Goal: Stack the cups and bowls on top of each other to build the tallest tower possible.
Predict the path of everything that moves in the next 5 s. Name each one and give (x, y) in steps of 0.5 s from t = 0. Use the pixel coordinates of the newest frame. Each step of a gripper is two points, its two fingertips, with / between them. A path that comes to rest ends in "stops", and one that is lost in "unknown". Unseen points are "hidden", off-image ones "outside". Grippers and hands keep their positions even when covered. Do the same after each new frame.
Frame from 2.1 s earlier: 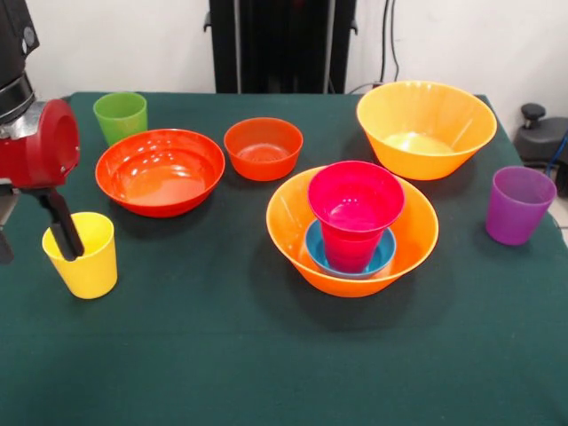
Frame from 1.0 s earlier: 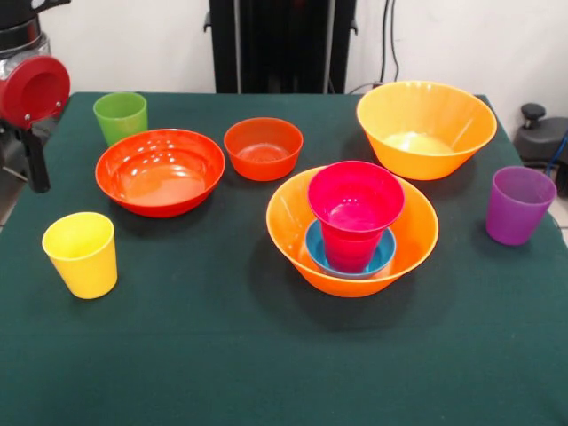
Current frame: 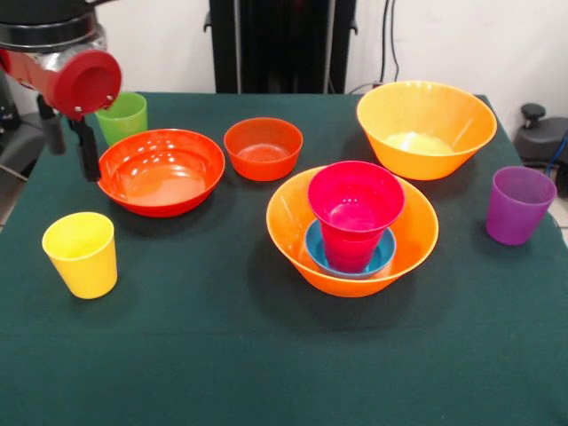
gripper: (88, 178)/(62, 158) (134, 189)/(109, 167) (155, 195)/(129, 172) (135, 207)/(110, 184) (137, 212)/(114, 188) (164, 207)/(141, 185) (198, 186)/(175, 166) (228, 151)/(200, 135) (256, 135)/(223, 125) (285, 138)/(251, 130) (279, 141)/(245, 133)

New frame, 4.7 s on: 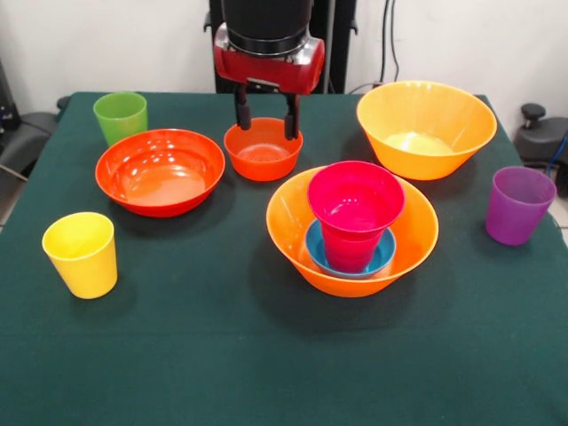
wide shallow red bowl: (161, 172) (161, 172) (161, 172) (161, 172) (161, 172) (161, 172) (161, 172) (171, 166) (158, 184) stops
gripper: (285, 139)/(251, 132) (263, 144)/(231, 136) (248, 152)/(217, 144) (240, 144)/(212, 136) (237, 133)/(211, 125) (245, 139)/(219, 132) (251, 153)/(225, 147) (253, 155)/(228, 149) (249, 149)/(225, 143) (245, 144)/(222, 137) (235, 145)/(233, 144)

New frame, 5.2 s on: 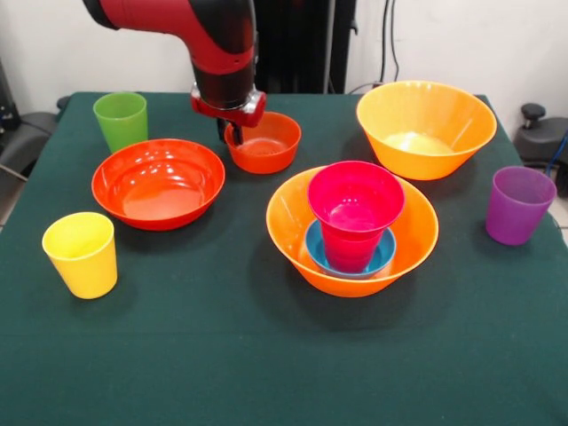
small orange bowl: (263, 142) (258, 144) (231, 141) (222, 118) (238, 107) (275, 114) (343, 132) (400, 155) (425, 170) (385, 200) (345, 203)
wide shallow red bowl: (158, 184) (158, 184) (138, 191) stops
gripper: (235, 145)/(233, 144) (226, 145)/(226, 145) (198, 130)/(198, 130) (185, 105)/(185, 105) (198, 94)/(198, 94) (229, 101)/(229, 101) (300, 125)/(300, 125) (352, 145)/(352, 145) (378, 162)/(378, 162) (343, 184)/(343, 184) (304, 190)/(304, 190)

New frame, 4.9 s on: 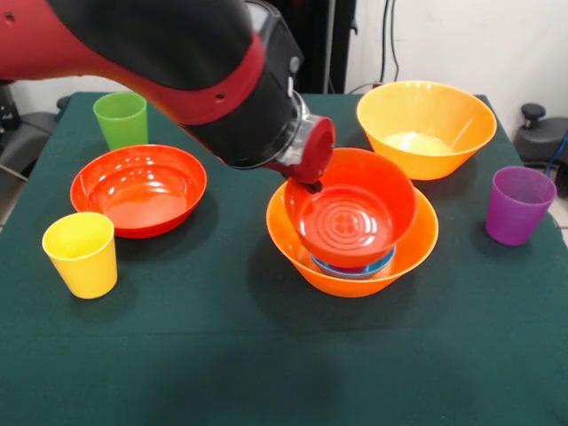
small orange bowl: (351, 208) (325, 183) (319, 159) (317, 165) (315, 174) (317, 182) stops
gripper: (311, 192)/(311, 192) (286, 167)/(286, 167) (280, 138)/(280, 138) (278, 148)/(278, 148) (273, 163)/(273, 163) (278, 165)/(278, 165) (285, 164)/(285, 164) stops

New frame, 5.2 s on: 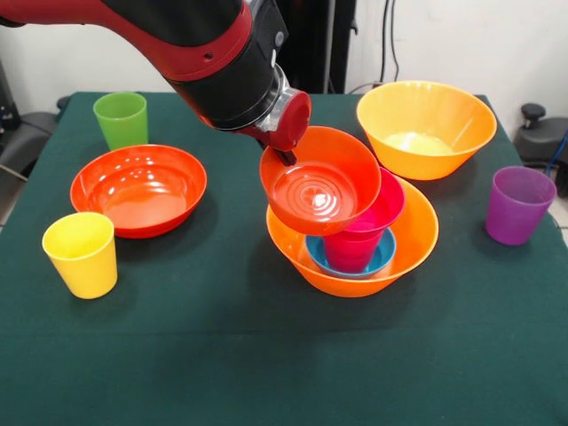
small orange bowl: (320, 180) (321, 178) (327, 174) (342, 176) (356, 176) (366, 175) (369, 175) (367, 173) (369, 166) (371, 165) (367, 182)
gripper: (283, 164)/(283, 164) (282, 160)/(282, 160) (288, 158)/(288, 158) (302, 160)/(302, 160) (314, 160)/(314, 160) (324, 159)/(324, 159) (328, 159)/(328, 159) (325, 157)/(325, 157) (327, 151)/(327, 151) (330, 150)/(330, 150) (325, 168)/(325, 168)

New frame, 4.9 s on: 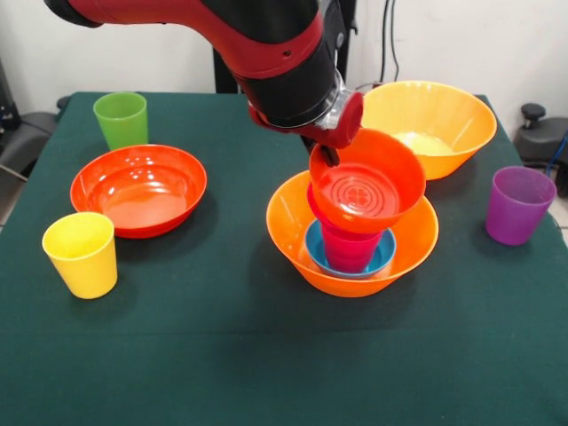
small orange bowl: (367, 180) (365, 188) (367, 186) (369, 178) (372, 170) (374, 164) (375, 163) (371, 171) (363, 189) (355, 208) (352, 213)
small pink bowl: (356, 201) (356, 201) (356, 201) (356, 201) (358, 199) (362, 195) (364, 193) (362, 198) (357, 208) (351, 221) (348, 224)
gripper: (325, 170)/(325, 170) (325, 172)/(325, 172) (327, 170)/(327, 170) (332, 155)/(332, 155) (335, 151)/(335, 151) (334, 155)/(334, 155) (333, 157)/(333, 157) (330, 164)/(330, 164) (321, 185)/(321, 185) (313, 200)/(313, 200) (310, 200)/(310, 200)

